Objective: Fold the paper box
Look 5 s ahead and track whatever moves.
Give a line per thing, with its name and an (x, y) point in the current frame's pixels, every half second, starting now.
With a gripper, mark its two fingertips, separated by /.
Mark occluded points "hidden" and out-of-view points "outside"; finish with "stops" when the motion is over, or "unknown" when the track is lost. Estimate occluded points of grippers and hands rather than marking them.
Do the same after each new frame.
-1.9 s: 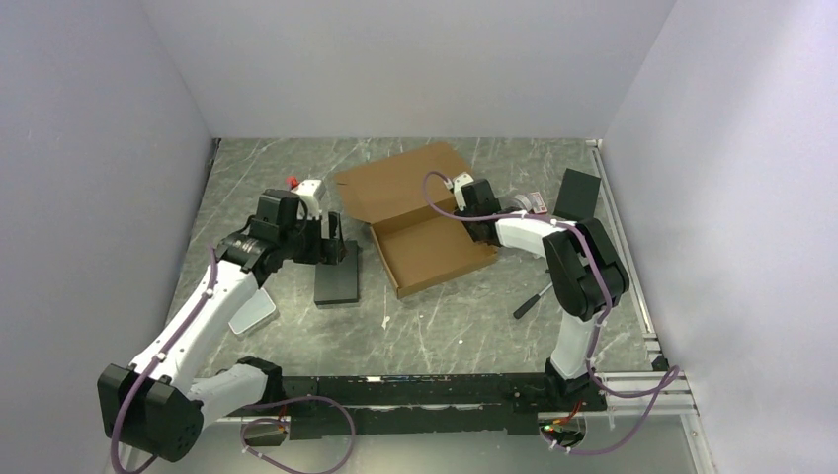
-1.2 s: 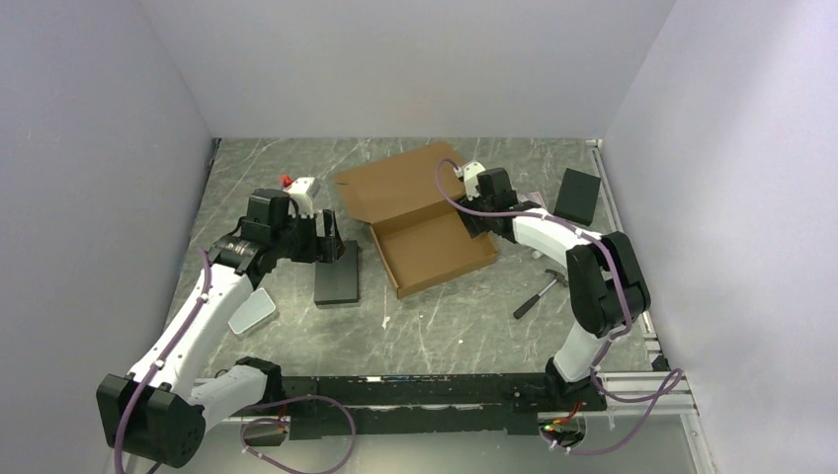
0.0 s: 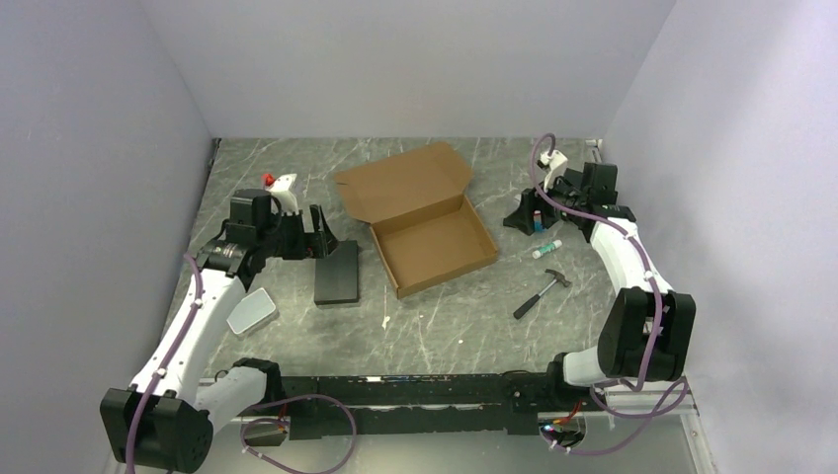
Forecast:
robot's right gripper: (507, 219)/(526, 205) (514, 222)/(533, 208) (516, 230)/(536, 215) (519, 232)/(539, 217) (519, 232)/(541, 220) (523, 224)/(546, 211) (525, 190)/(546, 177) (519, 205)/(541, 192) (515, 208)/(538, 196) stops

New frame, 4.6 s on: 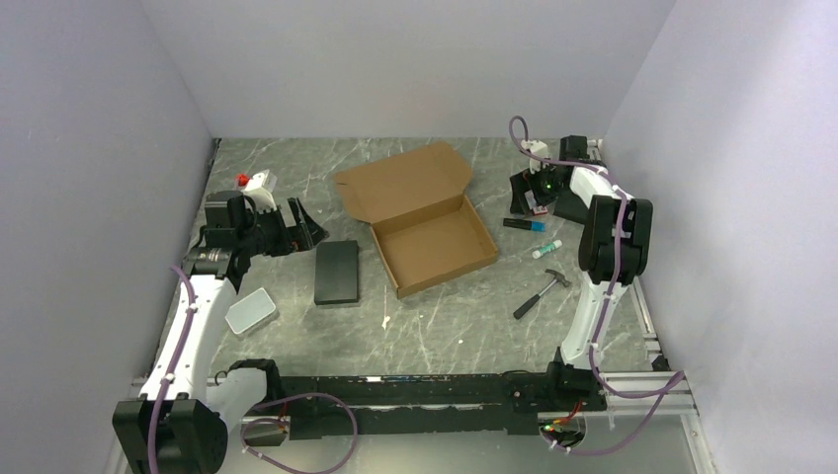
small clear round jar: (522, 204) (522, 204) (522, 204) (522, 204) (522, 204) (525, 201) (475, 213) (456, 219) stops
robot's right gripper: (512, 211)/(535, 199) (511, 209)/(534, 198) (512, 208)/(534, 196) (512, 207)/(533, 196) (515, 206)/(530, 198) (516, 202)/(530, 195) (475, 214)/(486, 204) (445, 224)/(460, 214) (442, 223)/(462, 210) (439, 224)/(461, 201) (485, 207)/(509, 189)

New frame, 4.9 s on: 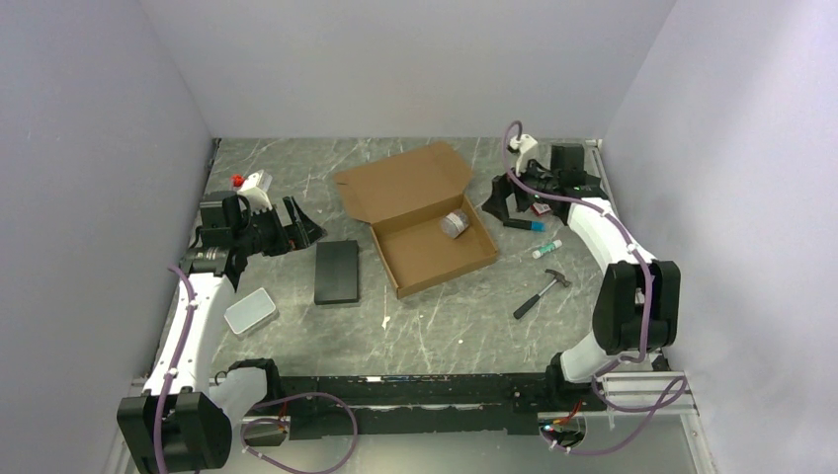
small red and white box: (538, 203) (538, 203) (538, 203) (537, 203) (531, 204) (511, 207) (471, 220) (444, 241) (443, 255) stops
robot's right gripper: (482, 207)/(506, 189) (512, 212)/(539, 203) (522, 199)/(547, 192) (529, 205)/(541, 202) (529, 207)/(539, 205) (515, 198)/(524, 194) (457, 225)/(462, 217) (438, 248)/(443, 238) (437, 257)/(447, 237) (448, 249)/(457, 225) (496, 248)/(511, 221)

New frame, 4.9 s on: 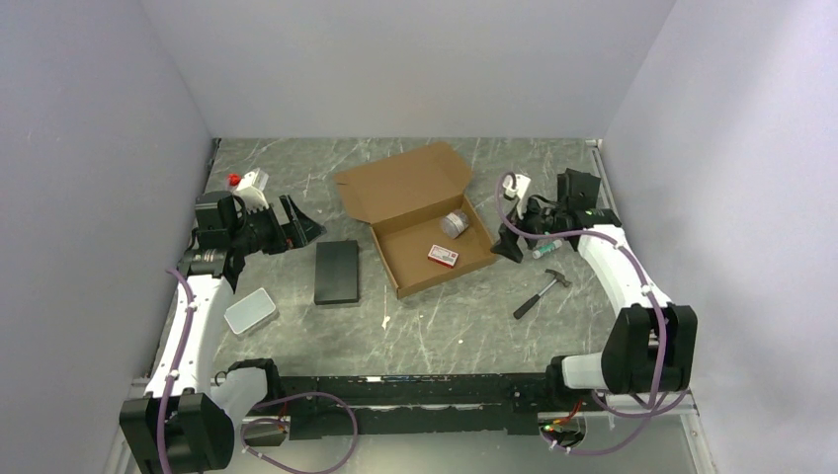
black marker with blue cap: (522, 227) (522, 227) (522, 227) (522, 227) (521, 228) (501, 231) (475, 236) (463, 242) (460, 245) stops
robot's left gripper: (297, 235)/(324, 228) (297, 235)/(324, 228) (299, 235)/(325, 228) (299, 235)/(325, 228) (310, 233)/(331, 228) (337, 236)/(353, 235) (395, 239)/(414, 244) (433, 228)/(452, 236) (448, 224)/(457, 230) stops
robot's right gripper: (492, 248)/(505, 220) (512, 247)/(531, 227) (515, 239)/(531, 218) (519, 236)/(530, 221) (522, 230)/(526, 226) (504, 214)/(508, 210) (470, 241)/(471, 238) (460, 243)/(461, 240) stops

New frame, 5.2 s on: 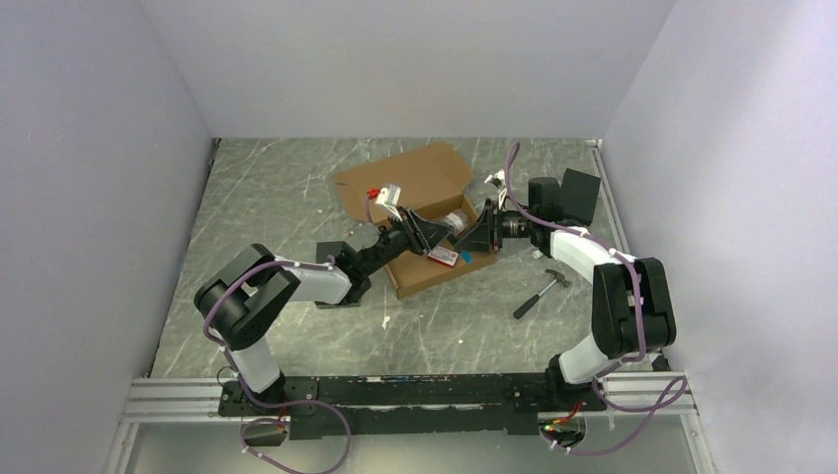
black marker with blue cap: (456, 244) (427, 241) (408, 230) (401, 254) stops
white and green glue stick: (546, 249) (546, 249) (546, 249) (546, 249) (546, 249) (546, 249) (546, 249) (545, 247) (544, 243) (525, 229) (477, 231)
robot's left gripper: (448, 226)/(452, 226) (419, 225)/(424, 225) (405, 209)/(413, 209) (396, 233)/(416, 240) (373, 211)/(408, 226) (330, 221)/(366, 243) (326, 228)/(361, 251) (324, 226)/(359, 249) (323, 226)/(358, 248) stops
robot's right gripper: (455, 246)/(457, 240) (460, 245)/(467, 235) (469, 244)/(477, 234) (483, 236)/(493, 225) (499, 240)/(516, 219) (530, 260)/(533, 225) (551, 259)/(546, 235) (548, 254)/(546, 247) (546, 251)/(545, 246) (527, 240)/(529, 235) (474, 231)/(475, 225)

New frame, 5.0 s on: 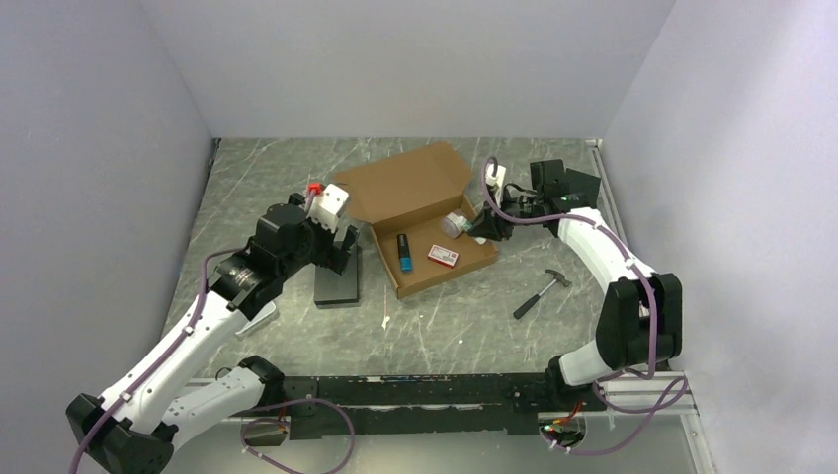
small clear round jar: (454, 224) (454, 224) (454, 224) (454, 224) (454, 224) (454, 224) (454, 224) (454, 224) (457, 230) (461, 241) (465, 252)
small red and white box: (443, 255) (443, 255) (443, 255) (443, 255) (443, 255) (443, 255) (443, 255) (443, 255) (443, 261) (444, 271) (445, 281)
white and green glue stick: (473, 232) (462, 236) (455, 247) (455, 246) (455, 245) (456, 244) (456, 244) (456, 244) (457, 250) (459, 261) (462, 273)
robot's left gripper: (317, 223)/(353, 244) (316, 223)/(352, 243) (315, 223)/(351, 243) (314, 223)/(351, 243) (311, 215)/(345, 218) (328, 228)/(348, 209) (336, 211)/(350, 193) (348, 197)/(348, 197) (345, 191)/(345, 191) (364, 183)/(364, 183) (373, 188)/(373, 188)
robot's right gripper: (469, 231)/(471, 226) (458, 233)/(461, 229) (456, 242)/(462, 234) (455, 244)/(463, 227) (465, 246)/(471, 226) (464, 246)/(469, 227) (463, 247)/(469, 229) (465, 247)/(470, 229) (492, 215)/(506, 204) (499, 194)/(520, 187) (487, 175)/(505, 171)

